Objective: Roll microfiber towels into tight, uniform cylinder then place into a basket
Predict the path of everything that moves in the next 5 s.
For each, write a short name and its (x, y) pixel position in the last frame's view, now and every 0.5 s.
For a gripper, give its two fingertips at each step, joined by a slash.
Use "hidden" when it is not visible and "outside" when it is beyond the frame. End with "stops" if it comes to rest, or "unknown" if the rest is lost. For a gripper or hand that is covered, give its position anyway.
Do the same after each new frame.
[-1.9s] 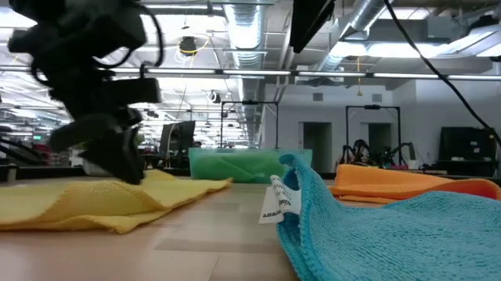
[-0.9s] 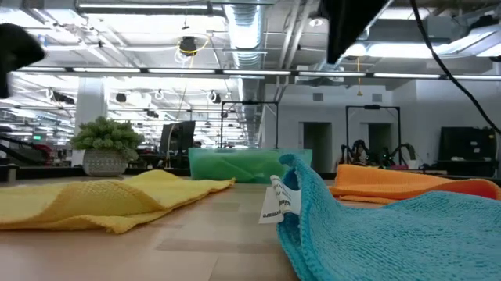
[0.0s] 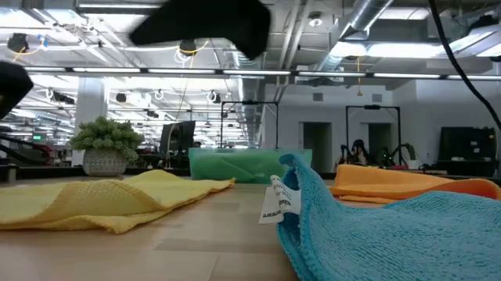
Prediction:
yellow microfiber towel: (102, 201) (102, 201) (102, 201) (103, 206) (105, 211) (100, 208) (99, 209) (98, 210) (98, 212) (98, 214) (103, 213)
robot's right gripper: outside/(135, 42) (42, 143)/(100, 148) (76, 236)/(121, 211) (103, 233)/(112, 228) (47, 228)/(51, 228) outside outside outside outside outside (44, 261)/(50, 262)

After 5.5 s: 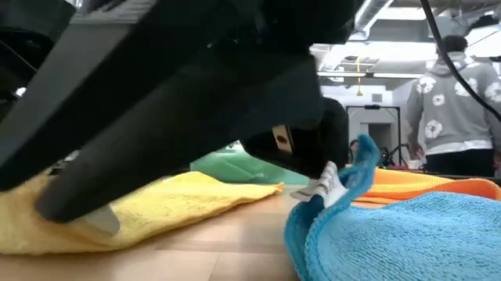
yellow microfiber towel: (108, 212) (119, 198) (124, 193) (125, 193) (127, 193) (128, 194) (128, 196) (129, 198) (132, 200) stops
robot's left gripper: outside outside outside outside (1, 205)/(1, 205) (0, 205)/outside outside (1, 205)/outside (16, 205)/(15, 204) stops
robot's right gripper: (7, 186)/(69, 215) (37, 45)/(80, 88) (284, 22)/(285, 32) (226, 53)/(237, 79) (93, 19)/(136, 77) (65, 121)/(113, 134) (71, 134)/(115, 144) (112, 179)/(145, 178) (130, 186)/(157, 182) (61, 79)/(111, 111) (105, 151)/(140, 159)

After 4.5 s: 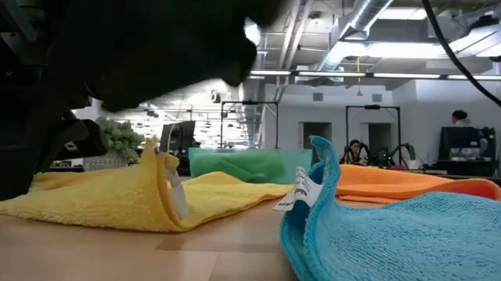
yellow microfiber towel: (132, 197) (133, 197) (133, 197) (133, 197) (133, 198) (132, 204) (129, 206) (124, 203) stops
robot's left gripper: (16, 205)/(15, 204) (16, 205)/(16, 204) (10, 205)/(9, 204) (8, 205)/(7, 205) (16, 205)/(15, 205) (29, 205)/(27, 204) (31, 207)/(16, 201) (32, 207)/(17, 201) (34, 208)/(19, 203) (37, 207)/(23, 201) (38, 207)/(26, 202)
robot's right gripper: (61, 79)/(111, 111) (105, 151)/(140, 159) (96, 144)/(138, 157) (75, 129)/(127, 149) (108, 189)/(149, 190) (90, 251)/(134, 239) (95, 240)/(127, 236) (37, 205)/(121, 229) (61, 111)/(128, 157) (31, 23)/(98, 85) (12, 130)/(92, 154)

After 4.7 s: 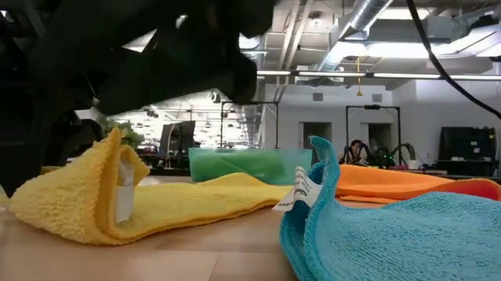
yellow microfiber towel: (121, 198) (125, 201) (128, 203) (133, 202) (137, 204) (141, 206) (141, 200) (141, 201) (138, 203) (128, 213) (109, 219)
blue microfiber towel: (389, 232) (389, 232) (389, 232) (389, 232) (392, 234) (397, 237) (397, 242) (395, 242) (396, 242) (397, 241) (395, 237)
robot's left gripper: (38, 207)/(25, 201) (38, 207)/(26, 202) (21, 208)/(6, 201) (26, 137)/(7, 125) (62, 106)/(33, 100) (47, 101)/(6, 97) (23, 142)/outside (32, 135)/outside (57, 209)/(18, 220) outside (25, 174)/(25, 174)
robot's right gripper: (46, 77)/(106, 118) (17, 149)/(95, 165) (56, 239)/(126, 231) (128, 244)/(138, 241) (86, 234)/(90, 234) (89, 197)/(97, 200) (80, 180)/(86, 185) (82, 184)/(85, 186) (64, 181)/(69, 185) (46, 211)/(55, 216) outside/(49, 256)

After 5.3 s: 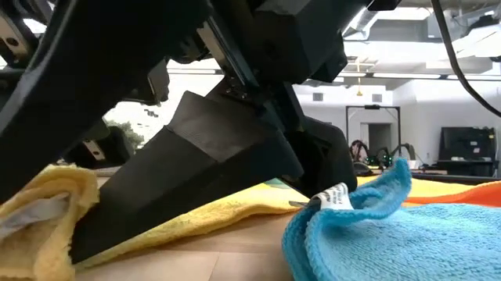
yellow microfiber towel: (106, 220) (137, 191) (141, 194) (140, 203) (137, 212) (139, 211) (139, 211) (139, 211) (132, 219) (142, 204) (139, 198)
robot's left gripper: (24, 185)/(24, 185) (55, 193)/(55, 193) (66, 194)/(66, 194) (67, 194)/(67, 194) (81, 198)/(76, 195) (93, 187)/(76, 165) (56, 104)/(0, 80) (61, 179)/outside (38, 220)/outside (30, 226)/outside (19, 234)/(0, 223)
robot's right gripper: outside/(68, 260) (19, 71)/(89, 117) (75, 93)/(112, 112) (80, 145)/(120, 162) (55, 234)/(104, 243) (61, 252)/(110, 256) (69, 256)/(109, 258) (66, 256)/(107, 258) (45, 234)/(90, 237) (143, 161)/(174, 170) (262, 69)/(275, 81)

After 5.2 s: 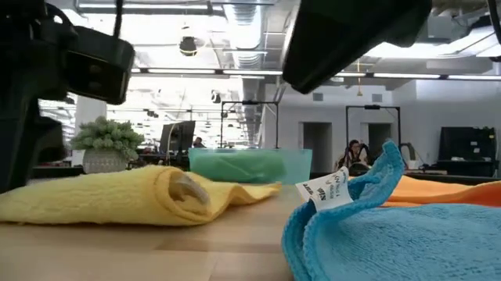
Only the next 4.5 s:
yellow microfiber towel: (137, 197) (130, 201) (129, 201) (129, 203) (129, 206) (122, 205) (109, 202) (95, 199) (100, 192) (98, 185)
robot's left gripper: outside outside (12, 217)/(6, 187) (15, 211)/(7, 179) (8, 213)/outside outside outside outside outside outside
robot's right gripper: (289, 84)/(299, 92) (236, 62)/(245, 77) (159, 38)/(181, 83) (130, 170)/(161, 168) (165, 253)/(187, 227) (168, 230)/(170, 229) (92, 230)/(96, 231) (2, 166)/(5, 168) (49, 166)/(49, 167) (40, 155)/(41, 156)

